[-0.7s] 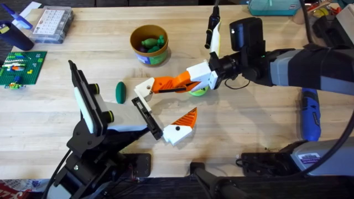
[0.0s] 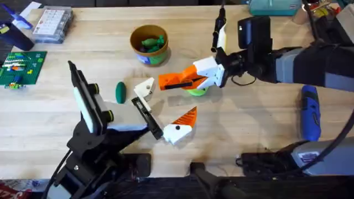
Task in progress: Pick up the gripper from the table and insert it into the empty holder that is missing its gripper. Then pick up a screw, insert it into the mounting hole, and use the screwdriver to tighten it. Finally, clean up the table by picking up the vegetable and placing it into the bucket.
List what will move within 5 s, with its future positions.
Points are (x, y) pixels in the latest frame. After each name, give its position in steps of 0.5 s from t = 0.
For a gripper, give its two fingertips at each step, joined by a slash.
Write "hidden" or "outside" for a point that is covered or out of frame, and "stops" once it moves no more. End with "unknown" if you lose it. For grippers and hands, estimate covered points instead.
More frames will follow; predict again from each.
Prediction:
orange gripper finger with black pad: (173, 81) (168, 88) (164, 91) (160, 88) (156, 84) (153, 83) (152, 82) (150, 82) (147, 81) stops
robot's left gripper: (175, 84)/(196, 108) (175, 84)/(196, 108) (174, 84)/(195, 107) (171, 82)/(193, 104) (170, 81)/(192, 102) (166, 79)/(189, 98) (165, 78)/(188, 97) (164, 78)/(187, 96) (161, 77)/(185, 93) stops
robot's right gripper: (181, 82)/(181, 82) (174, 93)/(174, 93) (173, 95)/(173, 95) (167, 85)/(167, 85) (164, 80)/(164, 80) (157, 80)/(157, 80) (155, 81)/(155, 81) (152, 76)/(152, 76) (146, 78)/(146, 78) (144, 76)/(144, 76) (143, 76)/(143, 76)

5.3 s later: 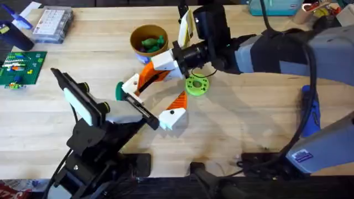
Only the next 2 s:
orange gripper finger with black pad: (147, 80) (148, 80) (149, 81) (153, 82) (156, 85)
robot's left gripper: (161, 77)/(185, 93) (164, 77)/(188, 96) (164, 77)/(188, 96) (168, 79)/(191, 100) (173, 83)/(194, 105)
robot's right gripper: (142, 76)/(143, 77) (141, 76)/(143, 78) (141, 75)/(144, 79) (143, 74)/(147, 79) (139, 69)/(150, 84)

